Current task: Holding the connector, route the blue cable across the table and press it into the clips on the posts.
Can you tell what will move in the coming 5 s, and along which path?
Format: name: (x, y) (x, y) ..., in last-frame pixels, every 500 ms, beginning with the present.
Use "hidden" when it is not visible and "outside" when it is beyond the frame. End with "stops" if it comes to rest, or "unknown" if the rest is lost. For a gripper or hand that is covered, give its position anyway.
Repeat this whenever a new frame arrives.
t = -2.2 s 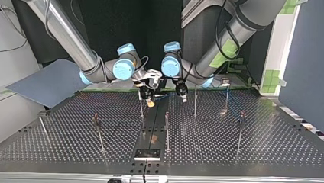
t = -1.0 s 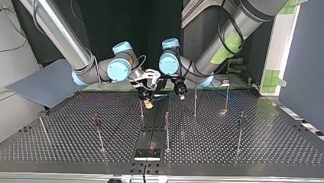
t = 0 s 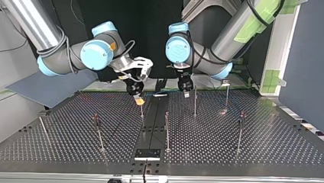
blue cable with connector: (202, 93) (200, 96) (199, 97) (199, 99) (197, 100) (196, 102) (195, 104) (193, 106) (192, 108) (191, 110) (190, 111)
robot's left gripper: (186, 96) (187, 104) (192, 116) (185, 112) (181, 115) (192, 121) (191, 121) (192, 128) (191, 136) (191, 143) (195, 140)
robot's right gripper: (142, 98) (136, 100) (139, 102) (135, 107) (131, 111) (131, 112) (128, 113) (125, 115) (122, 118) (118, 122) (116, 124)

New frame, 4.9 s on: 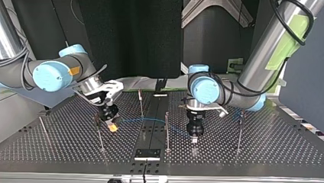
blue cable with connector: (190, 111) (190, 110) (190, 107) (188, 104) (186, 103) (184, 102) stops
robot's left gripper: (194, 141) (198, 136) (192, 128) (188, 114) (180, 110) (174, 109) (156, 109) (151, 115) (148, 120) (147, 125) (150, 126)

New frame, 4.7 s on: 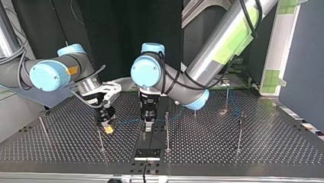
blue cable with connector: (183, 103) (183, 102) (183, 101) (182, 100) (182, 99) (182, 98) (183, 97) (184, 96) (185, 96) (184, 97) (181, 98)
robot's left gripper: (147, 126) (151, 126) (153, 123) (152, 113) (152, 104) (152, 94) (155, 81) (152, 84) (151, 86) (149, 88) (150, 91)
robot's right gripper: (112, 125) (112, 125) (113, 125) (117, 115) (118, 106) (118, 97) (116, 90) (119, 81) (117, 79) (113, 85) (107, 87)

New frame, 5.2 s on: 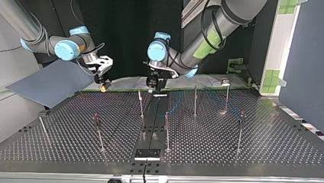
robot's left gripper: (150, 92) (150, 98) (153, 96) (153, 96) (153, 97) (157, 107) (161, 110) (163, 105) (159, 98) (152, 85) (133, 78)
robot's right gripper: (106, 87) (105, 88) (105, 87) (104, 88) (102, 89) (103, 94) stops

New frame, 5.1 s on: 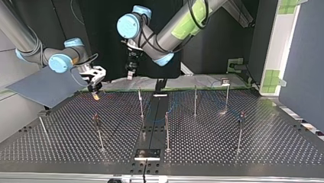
robot's left gripper: (129, 76) (121, 69) (116, 80) (116, 85) (120, 88) (124, 90) (125, 92) (124, 96) (125, 95) (125, 95) (122, 97)
robot's right gripper: (99, 95) (96, 95) (95, 95) (96, 95) (96, 95) (96, 95) (96, 95) (97, 95) (96, 96) (93, 100) (87, 103)

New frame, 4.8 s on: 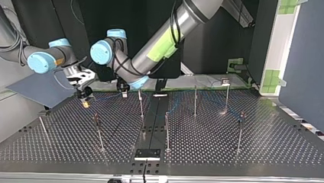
blue cable with connector: (174, 101) (172, 102) (171, 102) (169, 102) (167, 103) (166, 103) stops
robot's left gripper: (124, 96) (120, 96) (113, 96) (107, 101) (102, 105) (100, 109) (106, 118) (110, 125) (113, 131) (114, 129) (114, 122)
robot's right gripper: (90, 102) (84, 105) (77, 103) (74, 104) (69, 107) (66, 110) (66, 111) (65, 114) stops

